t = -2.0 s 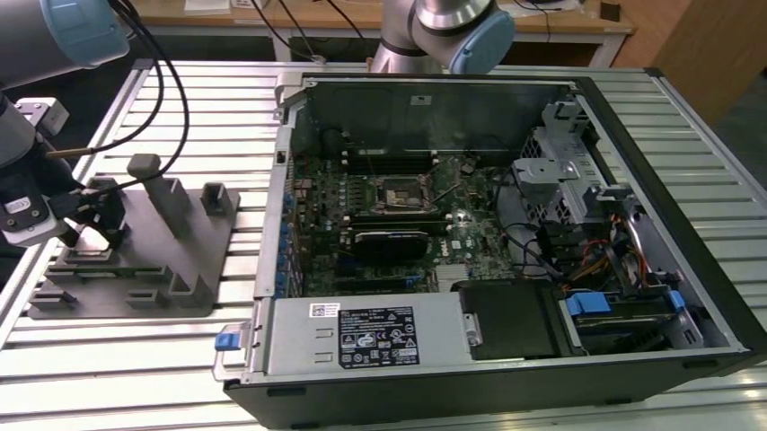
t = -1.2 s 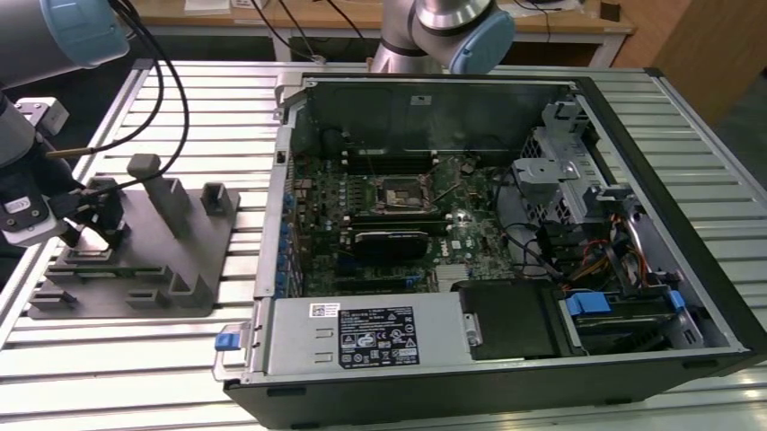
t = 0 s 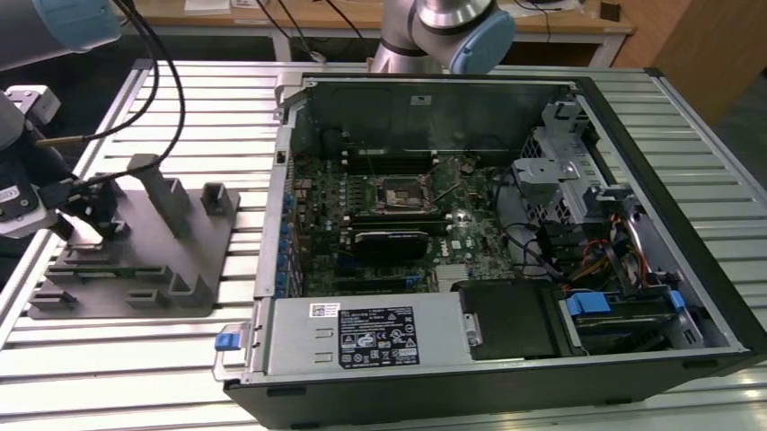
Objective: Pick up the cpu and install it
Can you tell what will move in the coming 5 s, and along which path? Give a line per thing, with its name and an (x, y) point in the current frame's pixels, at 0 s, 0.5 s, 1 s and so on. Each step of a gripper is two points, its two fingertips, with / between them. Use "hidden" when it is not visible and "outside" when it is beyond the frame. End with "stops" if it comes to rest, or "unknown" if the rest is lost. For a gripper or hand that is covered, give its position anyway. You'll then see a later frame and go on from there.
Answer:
silver square CPU: (86, 233) (81, 227) (76, 222) (71, 217) (66, 212) (59, 206) (55, 202) (50, 196) (43, 188) (37, 181) (33, 177)
gripper: (109, 233)/(75, 234) (104, 227)/(69, 228) (100, 222)/(65, 223) (96, 217)/(60, 218) (92, 211)/(55, 212) (87, 205)/(50, 207) (83, 200)/(45, 202) (79, 195)/(41, 196) (72, 185)/(32, 187) (67, 179)/(28, 181) (64, 175)/(24, 177)

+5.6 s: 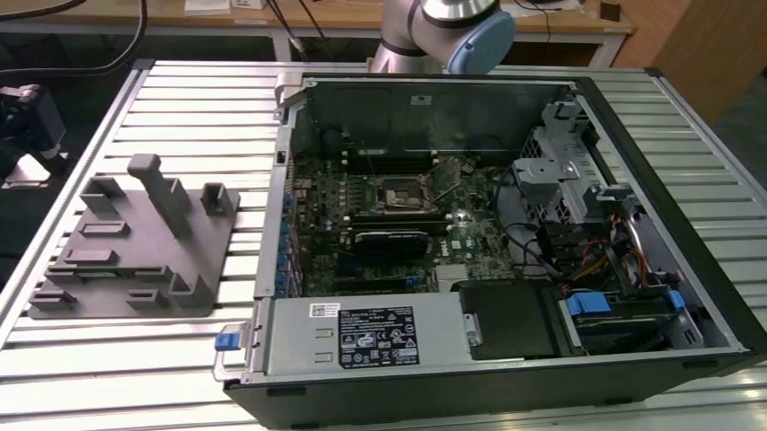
silver square CPU: (29, 171) (22, 165) (17, 158) (11, 151) (5, 144) (1, 139) hidden hidden hidden hidden hidden
gripper: (60, 169)/(19, 171) (55, 163)/(13, 165) (50, 157)/(8, 159) (44, 149)/(1, 151) (39, 142)/outside (33, 135)/outside (27, 127)/outside (19, 117)/outside (12, 108)/outside stops

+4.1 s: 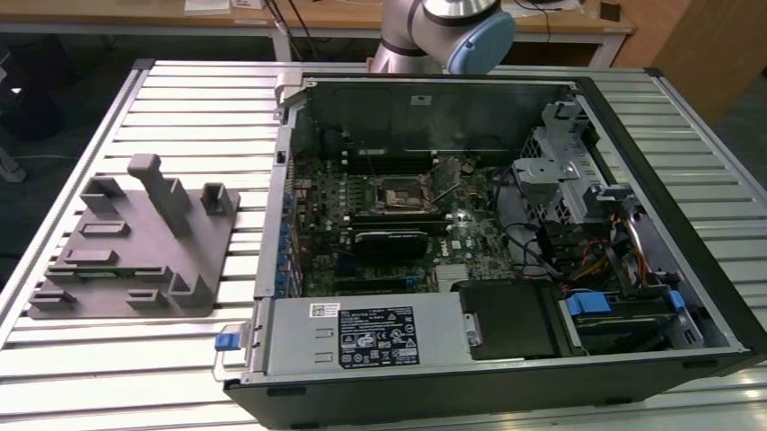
silver square CPU: hidden hidden hidden (0, 109) (1, 107) (10, 106) (19, 105) (26, 105) (36, 105) (44, 105) (53, 105)
gripper: (11, 107)/outside (10, 105)/outside (12, 105)/outside (22, 105)/outside (33, 105)/outside (44, 105)/outside (54, 105)/(7, 108) (62, 105)/(15, 108) (70, 105)/(24, 107) (79, 105)/(32, 107) (88, 105)/(41, 107)

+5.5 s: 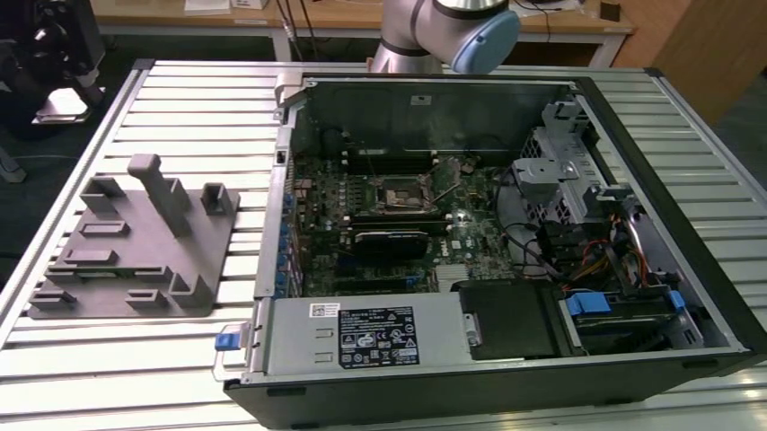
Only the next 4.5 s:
silver square CPU: (62, 105) (73, 105) (82, 105) (92, 104) (101, 104) (111, 104) (122, 104) (132, 104) (144, 104) (155, 104)
gripper: (97, 105)/(51, 107) (107, 105)/(60, 107) (116, 104)/(70, 107) (126, 104)/(79, 107) (135, 104)/(88, 107) (143, 104)/(97, 107) (153, 104)/(107, 107) (163, 104)/(117, 107) (175, 104)/(129, 107) (189, 104)/(143, 107)

